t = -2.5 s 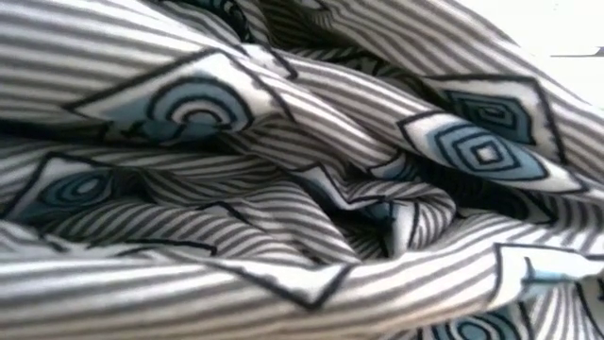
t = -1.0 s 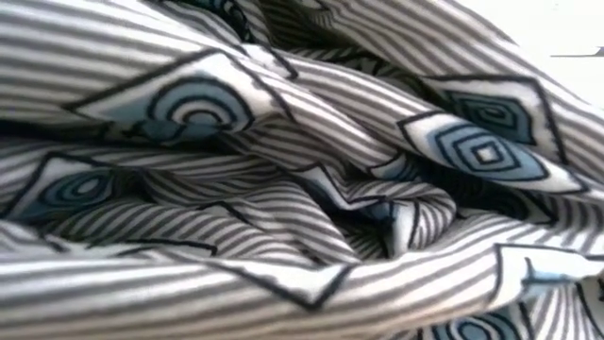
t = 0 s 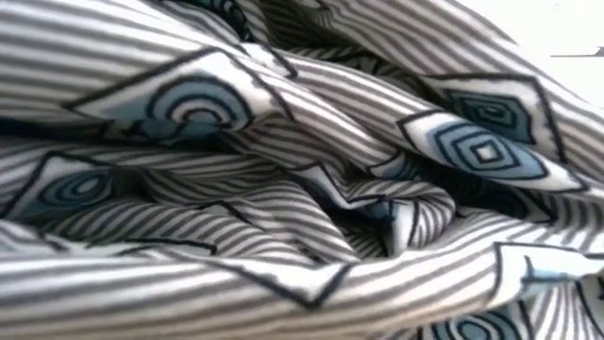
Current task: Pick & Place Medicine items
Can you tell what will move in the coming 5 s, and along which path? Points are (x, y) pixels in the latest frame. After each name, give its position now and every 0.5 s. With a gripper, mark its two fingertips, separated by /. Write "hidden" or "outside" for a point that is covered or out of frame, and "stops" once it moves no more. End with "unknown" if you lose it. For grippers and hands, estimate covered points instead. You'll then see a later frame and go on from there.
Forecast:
right gripper: outside outside outside outside outside outside (461, 109)/(489, 128) (457, 120)/(509, 154) (453, 132)/(528, 179) (441, 120)/(523, 179) (389, 91)/(496, 217)

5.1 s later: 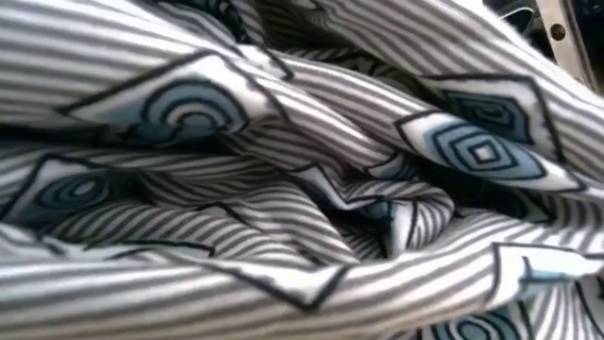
striped cloth with blue patterns: (281, 184) (272, 176) (256, 178) (249, 181) (247, 184) (242, 193) (203, 189) (179, 121) (198, 77) (222, 37) (264, 8)
right gripper: (377, 85)/(491, 227) (344, 66)/(462, 246) (317, 59)/(435, 252) (303, 63)/(420, 254) (296, 74)/(411, 252) (297, 109)/(363, 203) (272, 108)/(288, 130) (326, 0)/(335, 0) outside outside outside

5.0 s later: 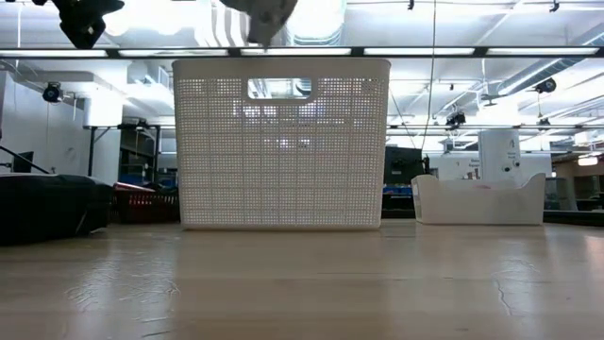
striped cloth with blue patterns: (264, 8) (294, 30) (281, 96) (302, 151) (307, 157) (311, 164) stops
white perforated plastic basket: (281, 143) (281, 143) (281, 143) (281, 143) (272, 142) stops
right gripper: outside outside (298, 43)/(310, 49) (310, 98)/(316, 102) (308, 102)/(316, 106) (302, 100)/(321, 108) (288, 93)/(335, 106) outside outside (327, 3)/(336, 5) (397, 36)/(402, 42)

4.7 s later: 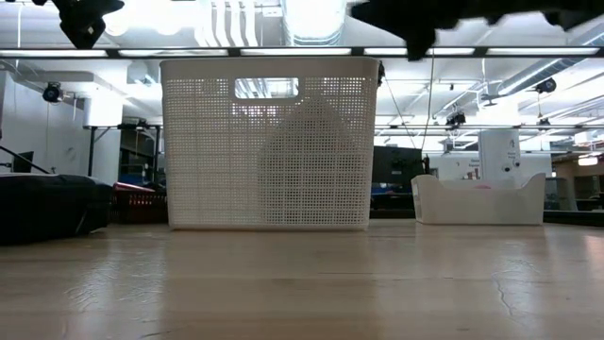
left gripper: (124, 3)/(121, 7) (124, 3)/(121, 7) (124, 3)/(121, 7) (124, 3)/(121, 7) (124, 3)/(121, 7) (123, 4)/(121, 8) (123, 7)/(120, 10) (135, 19)/(132, 23) outside outside outside
right gripper: (350, 9)/(357, 16) (429, 54)/(433, 59) (468, 70)/(470, 74) (479, 66)/(482, 71) (486, 64)/(489, 69) stops

